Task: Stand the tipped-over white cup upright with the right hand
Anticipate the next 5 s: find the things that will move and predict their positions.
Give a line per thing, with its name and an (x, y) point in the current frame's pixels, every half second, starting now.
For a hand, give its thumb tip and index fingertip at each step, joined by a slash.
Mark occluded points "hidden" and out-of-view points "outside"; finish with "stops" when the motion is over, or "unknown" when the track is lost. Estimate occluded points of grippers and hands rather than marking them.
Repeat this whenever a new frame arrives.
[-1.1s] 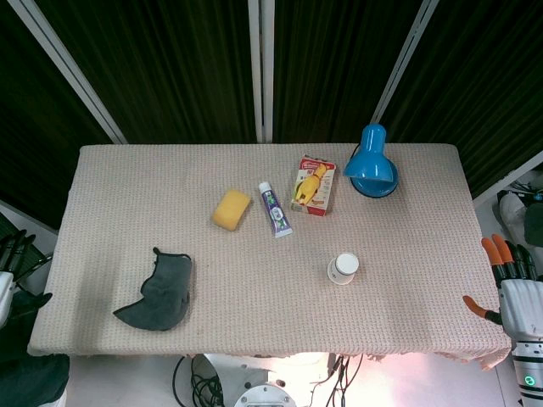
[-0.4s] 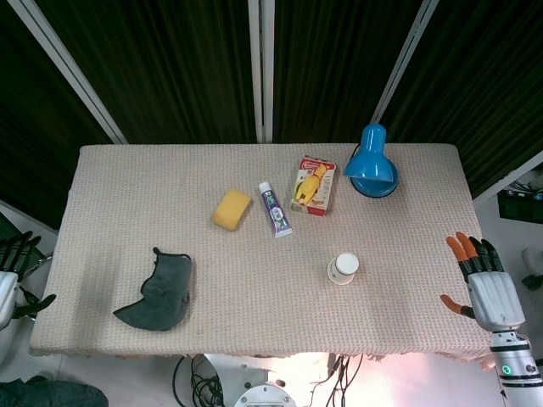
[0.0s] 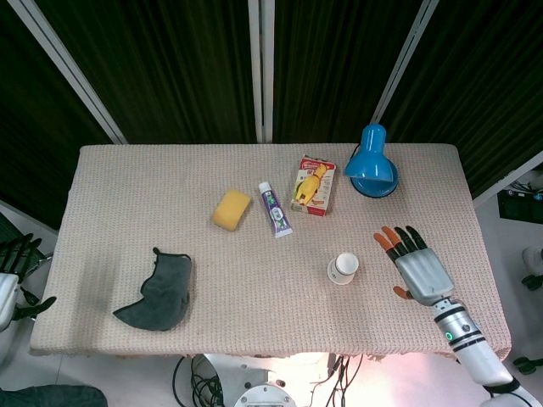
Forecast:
white paper cup: (343, 268) (343, 268) (343, 268) (341, 268) (333, 268) (326, 271) (332, 281) (338, 277) stops
right robot hand: (394, 288)/(375, 234) (361, 283)/(335, 234) (355, 280)/(332, 240) (351, 276)/(337, 248) (343, 277)/(337, 250) (335, 282)/(336, 256) (343, 292)/(343, 259) (355, 291)/(353, 236) (348, 295)/(327, 244) (334, 300)/(312, 252) (334, 295)/(318, 260)

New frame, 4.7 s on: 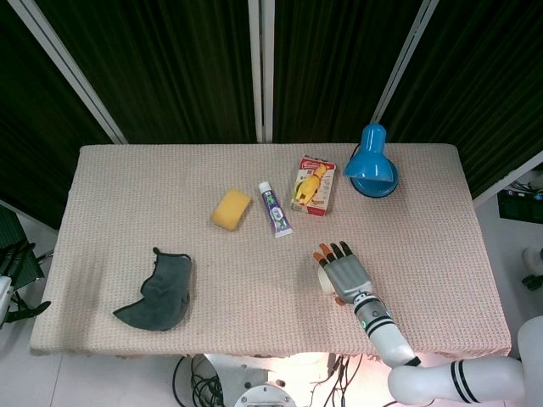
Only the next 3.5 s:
white paper cup: (338, 277) (338, 277) (328, 269) stops
right robot hand: (335, 298)/(314, 254) (333, 294)/(320, 264) (327, 282)/(319, 254) (325, 279)/(320, 253) (323, 281)/(320, 251) (333, 290)/(330, 244) (385, 291)/(392, 234) (451, 287)/(472, 231)

